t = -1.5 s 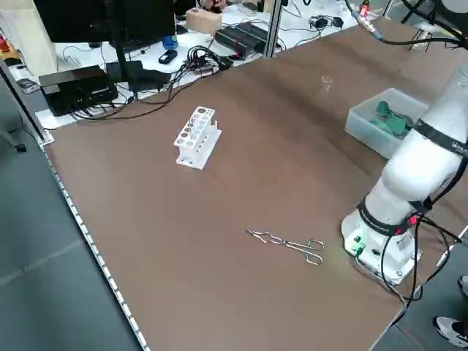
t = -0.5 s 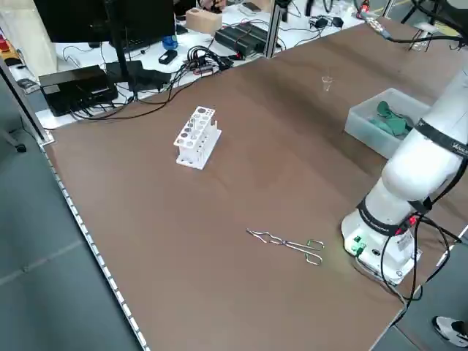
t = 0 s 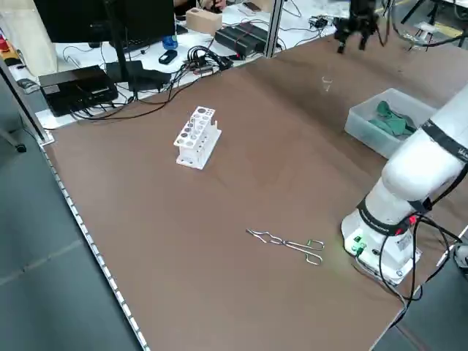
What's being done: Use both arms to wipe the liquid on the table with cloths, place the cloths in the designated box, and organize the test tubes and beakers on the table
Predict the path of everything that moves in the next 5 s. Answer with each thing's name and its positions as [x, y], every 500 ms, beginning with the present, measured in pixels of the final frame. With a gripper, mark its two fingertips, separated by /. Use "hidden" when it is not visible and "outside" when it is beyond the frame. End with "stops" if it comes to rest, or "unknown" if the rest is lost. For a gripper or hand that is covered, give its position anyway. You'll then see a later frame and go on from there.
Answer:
green cloth: [382, 129] [382, 129] [382, 129] [382, 128] [381, 125] [380, 122] [374, 116] [347, 97] [320, 79] [313, 98] [307, 118]
robot's left gripper: [360, 48]/[340, 52] [394, 83]/[377, 88] [391, 105]/[376, 111] [388, 116]/[373, 123] [382, 128]/[371, 132] [375, 130]/[373, 131] [366, 115]/[365, 116] [355, 87]/[354, 87] [319, 79]/[319, 79] [303, 99]/[302, 100] [306, 119]/[305, 119]
robot's right gripper: outside outside [398, 20]/[392, 23] [393, 36]/[387, 39] [392, 40]/[386, 43] [392, 40]/[386, 44] [391, 37]/[383, 40] [390, 48]/[379, 50] [397, 68]/[383, 71] [403, 93]/[387, 98] [393, 112]/[376, 115]

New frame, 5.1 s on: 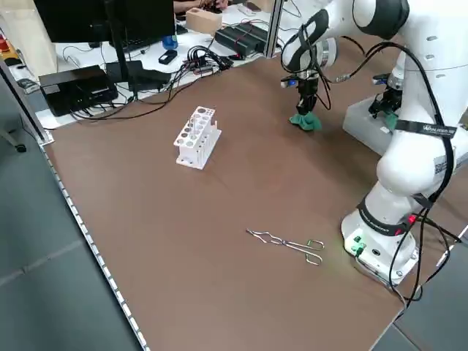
green cloth: [306, 121] [299, 137] [292, 152] [282, 166] [262, 178] [265, 158] [275, 129] [296, 108] [336, 99] [368, 96] [368, 115]
green and grey cloth: [395, 121] [393, 109] [390, 97] [389, 83] [390, 61] hidden hidden hidden hidden [407, 79] hidden
robot's left gripper: [306, 122]/[305, 122] [302, 130]/[301, 131] [297, 148]/[296, 148] [282, 171]/[281, 172] [261, 185]/[260, 186] [257, 163]/[256, 163] [272, 128]/[272, 129] [285, 105]/[285, 106] [330, 78]/[330, 79] [378, 99]/[378, 100] [383, 111]/[382, 113]
robot's right gripper: [391, 114]/[375, 118] [384, 114]/[377, 116] [387, 102]/[385, 102] [390, 63]/[389, 64] [393, 41]/[392, 41] [394, 51]/[394, 52] [400, 55]/[399, 55] [404, 57]/[403, 58] [403, 67]/[402, 68] [407, 76]/[407, 76] [409, 69]/[409, 69]

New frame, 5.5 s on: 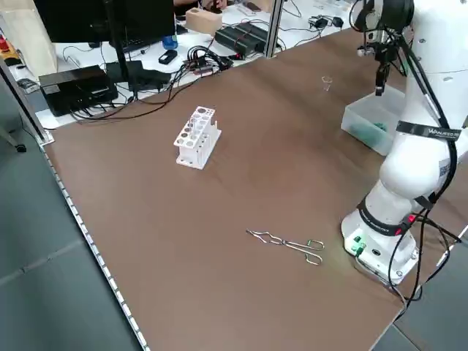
robot's left gripper: [381, 91]/[379, 95] [344, 65]/[340, 71] [333, 64]/[328, 73] [324, 59]/[319, 69] [329, 60]/[324, 70] [329, 59]/[324, 68] [331, 62]/[327, 70] stops
robot's right gripper: [415, 55]/[414, 56] [414, 67]/[414, 67] [411, 69]/[411, 68] [408, 57]/[408, 57] [405, 62]/[404, 62] [405, 73]/[405, 73] [403, 76]/[403, 76] [403, 66]/[402, 66] [413, 52]/[412, 51] [415, 67]/[414, 67] [413, 89]/[408, 88]

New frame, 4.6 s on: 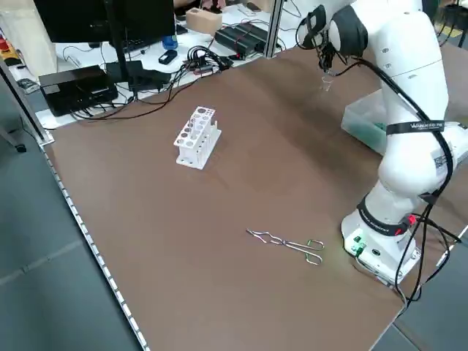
glass test tube: [324, 80] [324, 76] [324, 72] [317, 63] [294, 65] [260, 74] [222, 90] [214, 98] [206, 106] [199, 114] [198, 118]
small glass beaker: [327, 83] [327, 83] [327, 83] [327, 83] [327, 83] [327, 83] [327, 83] [326, 83] [326, 83] [325, 83] [332, 67]
robot's left gripper: [329, 66]/[327, 70] [329, 65]/[327, 68] [330, 55]/[328, 58] [327, 45]/[325, 48] [302, 42]/[301, 45] [265, 56]/[264, 59] [230, 69]/[227, 72] [204, 89]/[200, 91] [207, 96]/[203, 98] [205, 95]/[201, 97] [203, 95]/[199, 97]
robot's right gripper: [413, 75]/[412, 74] [413, 87]/[405, 86] [389, 56]/[381, 50] [361, 59]/[364, 56] [342, 66]/[353, 66] [332, 69]/[345, 75] [327, 71]/[339, 80] [324, 78]/[336, 87] [320, 83]/[332, 92] [321, 84]/[325, 87] [319, 71]/[322, 74]

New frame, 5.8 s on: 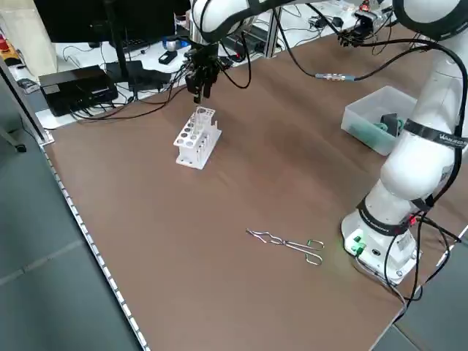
robot's left gripper: [206, 95]/[197, 100] [210, 75]/[191, 84] [247, 31]/[225, 36] outside/[253, 3] [282, 1]/[261, 6] [282, 3]/[261, 8] stops
robot's right gripper: [342, 43]/[345, 45] [368, 28]/[372, 29] [401, 11]/[406, 12] [423, 10]/[427, 11] [430, 14]/[434, 15] [427, 22]/[430, 23] [427, 22]/[432, 24] [429, 22]/[438, 25] [429, 21]/[440, 25] [436, 21]/[447, 24] [445, 17]/[457, 21]

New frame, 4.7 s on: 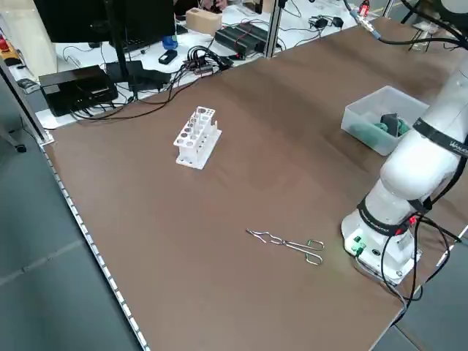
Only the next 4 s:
robot's right gripper: [439, 21]/[450, 24] [445, 14]/[456, 18] [425, 2]/[440, 4] outside outside outside outside outside outside

